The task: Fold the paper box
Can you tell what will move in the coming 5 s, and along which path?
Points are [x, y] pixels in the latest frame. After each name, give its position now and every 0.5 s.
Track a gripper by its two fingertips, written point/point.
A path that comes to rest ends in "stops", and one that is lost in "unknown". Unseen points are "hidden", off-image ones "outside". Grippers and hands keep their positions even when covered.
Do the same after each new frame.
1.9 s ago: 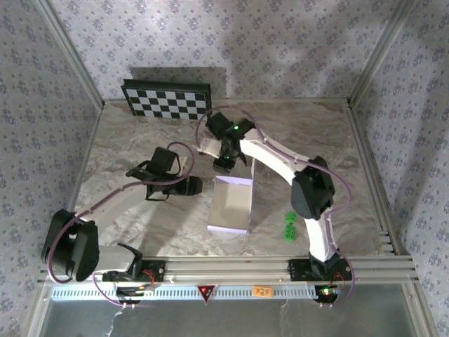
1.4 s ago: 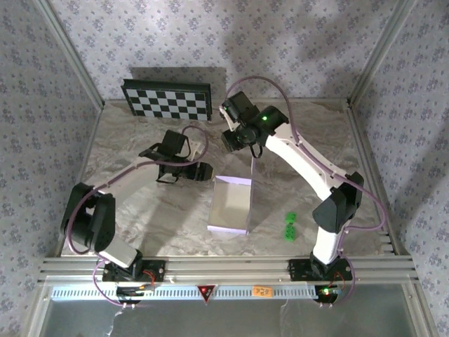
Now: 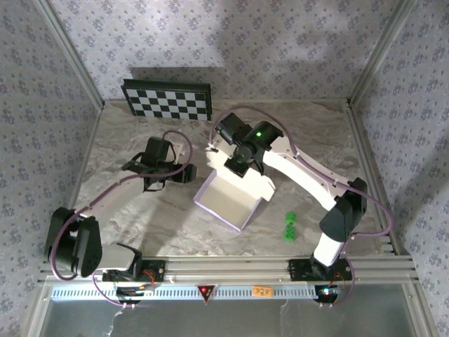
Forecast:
lavender paper box: [233, 190] [219, 179] [214, 175] [214, 175] [214, 175] [214, 174] [215, 171] [216, 172] stops
robot's left gripper: [179, 170]/[194, 172] [171, 189]/[183, 188] [174, 190]/[178, 189] [182, 191]/[182, 191] [185, 192]/[185, 192] [187, 190]/[187, 190] [187, 188]/[187, 188] [187, 187]/[187, 187] [172, 177]/[181, 175] [163, 162]/[182, 160] [162, 159]/[181, 158]
robot's right gripper: [237, 163]/[237, 163] [216, 151]/[216, 149] [217, 142]/[221, 130] [268, 161]/[274, 161] [252, 185]/[252, 185] [244, 184]/[244, 184] [241, 185]/[241, 185] [243, 185]/[244, 185] [252, 171]/[261, 171] [257, 151]/[274, 145] [258, 147]/[269, 141]

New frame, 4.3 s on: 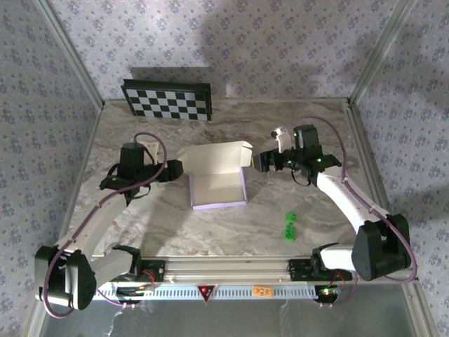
lavender paper box: [216, 174] [216, 174] [216, 174] [217, 174] [217, 173] [217, 173] [217, 173] [220, 171] [218, 162] [217, 154] [218, 154]
robot's left gripper: [164, 167]/[181, 166] [161, 159]/[180, 158] [162, 160]/[182, 158] [170, 158]/[184, 159] [179, 155]/[187, 157] [176, 153]/[191, 157] [182, 154]/[189, 156] [187, 156]/[189, 157] [187, 151]/[188, 151] [189, 139]/[189, 139] [191, 138]/[192, 137]
robot's right gripper: [253, 160]/[270, 154] [259, 147]/[273, 140] [251, 155]/[260, 146] [246, 158]/[251, 147] [243, 156]/[246, 149] [245, 156]/[249, 148] [249, 156]/[252, 151] [250, 153]/[250, 153] [245, 146]/[245, 146] [243, 136]/[243, 137] [242, 139]/[243, 139]

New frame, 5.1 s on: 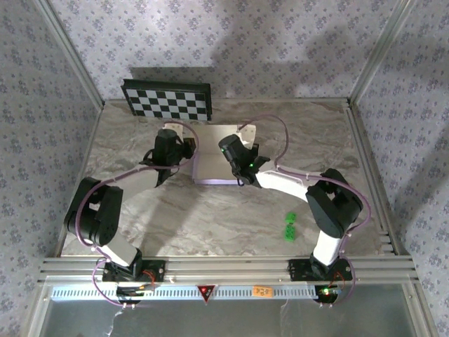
lavender paper box: [218, 154] [220, 164] [220, 168] [221, 168] [223, 164] stops
robot's left gripper: [192, 140]/[193, 140] [193, 150]/[194, 150] [194, 159]/[195, 159] [198, 150]/[199, 150] [199, 155]/[200, 155] [195, 167]/[204, 168] [183, 167]/[193, 168] [199, 148]/[208, 150] [200, 163]/[208, 164] [201, 171]/[208, 171] [200, 171]/[207, 172]
robot's right gripper: [243, 141]/[243, 141] [246, 153]/[246, 153] [246, 161]/[246, 161] [248, 155]/[248, 155] [250, 157]/[250, 157] [249, 165]/[249, 165] [248, 165]/[248, 165] [245, 166]/[249, 166] [247, 170]/[255, 168] [243, 175]/[254, 171] [241, 158]/[252, 156]

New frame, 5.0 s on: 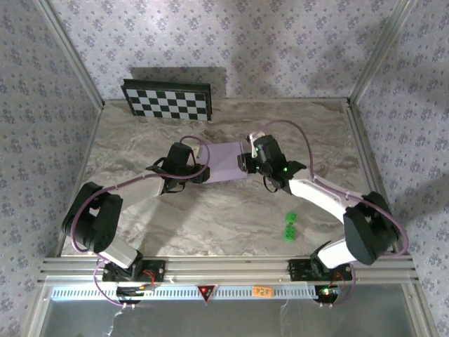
lavender paper box: [220, 163] [221, 164] [221, 165] [220, 166] [220, 166] [219, 166] [217, 182] [217, 196] [217, 197] [217, 196] [217, 193]
robot's left gripper: [200, 171]/[207, 172] [199, 172]/[207, 173] [198, 173]/[205, 174] [188, 158]/[199, 157] [193, 173]/[203, 172] [196, 172]/[201, 172] [192, 189]/[196, 189] [188, 204]/[197, 204] [183, 184]/[192, 182] [187, 184]/[196, 182] [190, 180]/[194, 179]
robot's right gripper: [241, 158]/[252, 156] [236, 162]/[240, 161] [236, 164]/[241, 164] [240, 156]/[250, 156] [240, 166]/[248, 167] [241, 166]/[244, 166] [239, 183]/[242, 183] [234, 198]/[246, 197] [237, 175]/[256, 177] [233, 174]/[244, 175] [234, 171]/[240, 172]

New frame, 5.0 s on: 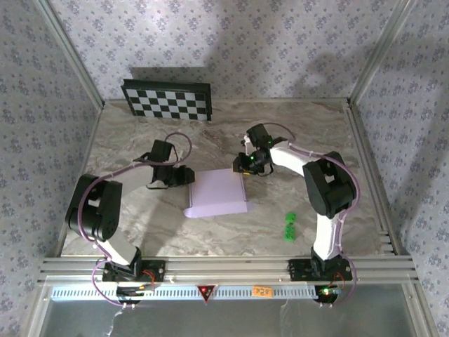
lavender paper box: [217, 193] [220, 190] [221, 203] [221, 202] [221, 202] [221, 202] [221, 202] [221, 201] [220, 197] [218, 191] [218, 186]
robot's left gripper: [190, 180]/[194, 179] [190, 179]/[196, 178] [184, 191]/[193, 189] [196, 155]/[206, 157] [206, 165]/[214, 169] [207, 177]/[212, 180] [211, 177]/[214, 178] [211, 177]/[213, 178] [211, 175]/[213, 177] stops
robot's right gripper: [234, 171]/[240, 172] [234, 166]/[242, 167] [233, 176]/[247, 176] [243, 164]/[258, 161] [247, 166]/[260, 161] [245, 167]/[257, 160] [238, 172]/[249, 164] [225, 203]/[228, 183] [227, 218]/[224, 193] [224, 205]/[220, 183] [222, 196]/[217, 175]

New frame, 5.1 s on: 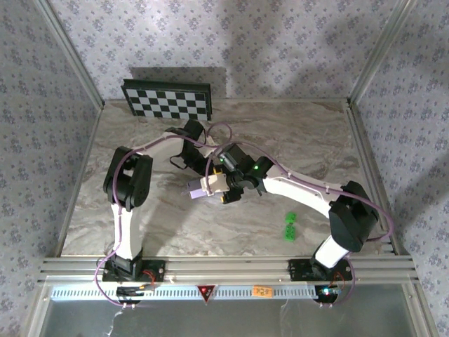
robot's left gripper: [210, 173]/[212, 175] [210, 175]/[212, 176] [209, 173]/[213, 175] [181, 147]/[190, 149] [170, 156]/[182, 158] [172, 166]/[186, 168] [179, 181]/[192, 182] [181, 179]/[194, 180] [183, 181]/[193, 181] [187, 181]/[192, 181] [184, 158]/[199, 164]
robot's right gripper: [222, 196]/[217, 176] [221, 192]/[217, 176] [220, 183]/[217, 171] [222, 181]/[221, 171] [223, 186]/[223, 171] [224, 178]/[227, 158] [243, 163]/[260, 152] [249, 172]/[263, 169] [247, 173]/[260, 171] [247, 173]/[257, 172] [248, 165]/[261, 161]

